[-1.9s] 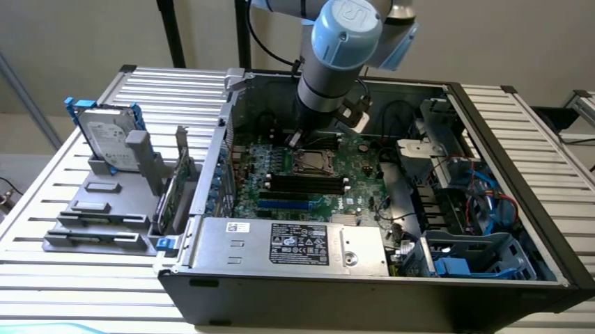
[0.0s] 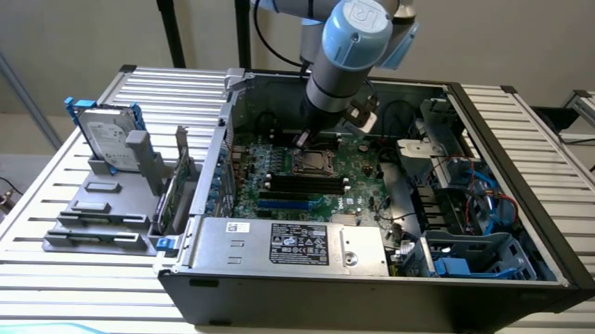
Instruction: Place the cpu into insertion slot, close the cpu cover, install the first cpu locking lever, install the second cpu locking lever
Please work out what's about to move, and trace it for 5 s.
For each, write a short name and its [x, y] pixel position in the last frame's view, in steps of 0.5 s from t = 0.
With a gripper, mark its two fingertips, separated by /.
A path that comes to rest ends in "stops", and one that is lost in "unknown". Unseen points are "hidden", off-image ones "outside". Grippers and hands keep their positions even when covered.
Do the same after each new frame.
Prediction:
gripper: [306, 145]/[306, 145] [308, 145]/[308, 145] [309, 146]/[309, 146] [311, 147]/[311, 146] [312, 147]/[312, 147] [312, 148]/[312, 148] [313, 149]/[313, 148] stops

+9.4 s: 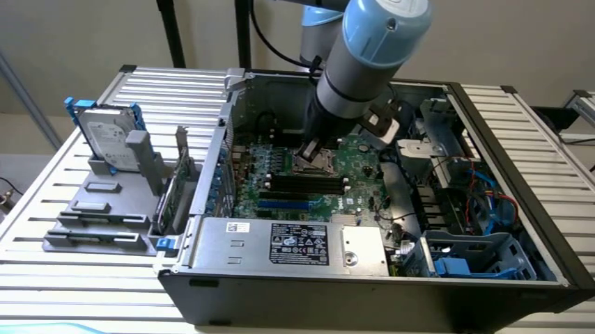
gripper: [312, 153]/[312, 153] [310, 154]/[310, 154] [307, 154]/[307, 154] [303, 155]/[303, 155] [300, 156]/[300, 156] [299, 157]/[300, 157] [299, 158]/[299, 157] [295, 160]/[295, 160] [295, 161]/[295, 161] stops

